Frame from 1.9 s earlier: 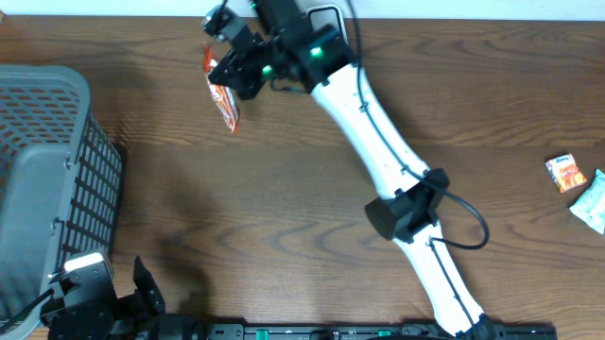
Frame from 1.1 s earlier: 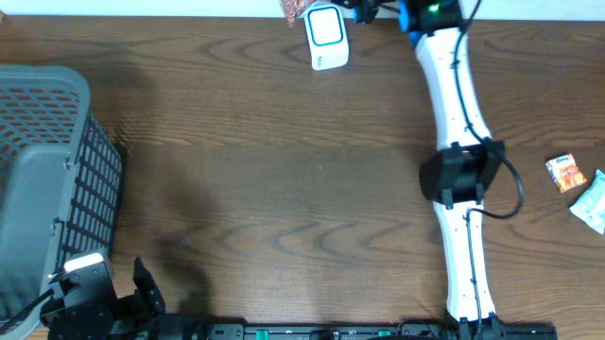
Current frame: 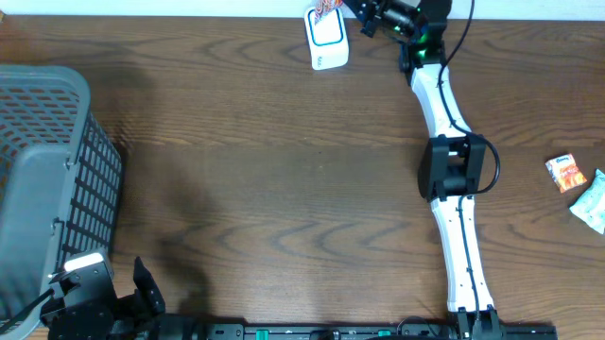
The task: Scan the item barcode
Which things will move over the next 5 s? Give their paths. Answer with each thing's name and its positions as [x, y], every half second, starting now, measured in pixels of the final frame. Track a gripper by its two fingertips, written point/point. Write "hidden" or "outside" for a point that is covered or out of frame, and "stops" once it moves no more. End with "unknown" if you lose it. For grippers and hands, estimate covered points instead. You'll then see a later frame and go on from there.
red snack bar wrapper: [327, 4] [327, 7] [327, 21] [330, 30] [359, 12] [386, 6] [449, 39] [529, 94] [585, 138] [599, 145] [600, 133]
robot's right gripper: outside outside [337, 9]/[337, 9] [342, 17]/[342, 17] outside outside [423, 8]/[423, 8] [488, 88]/[488, 88] outside outside outside

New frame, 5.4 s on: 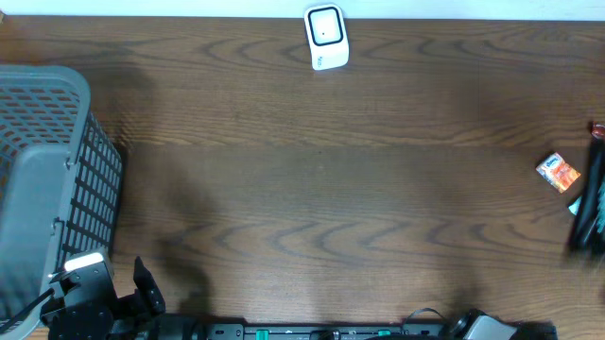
robot's right gripper: [600, 149]/outside outside outside outside outside [506, 322]/outside [441, 273]/[525, 229] [419, 220]/[484, 189] [411, 202]/[465, 178] [414, 203]/[465, 185] [415, 203]/[466, 185]

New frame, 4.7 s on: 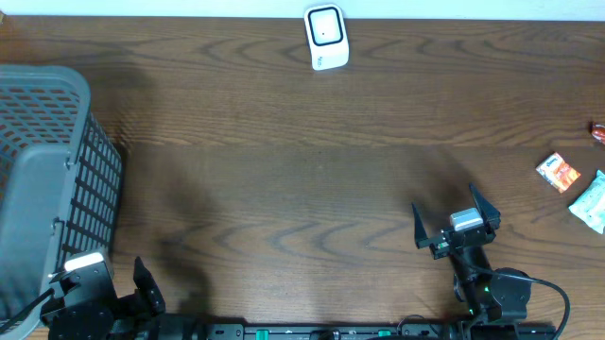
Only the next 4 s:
robot's left gripper: [77, 276]/[138, 258] [77, 276]/[138, 258] [97, 229]/[156, 218] [138, 191]/[188, 186] [154, 195]/[200, 191] [149, 196]/[195, 191] stops

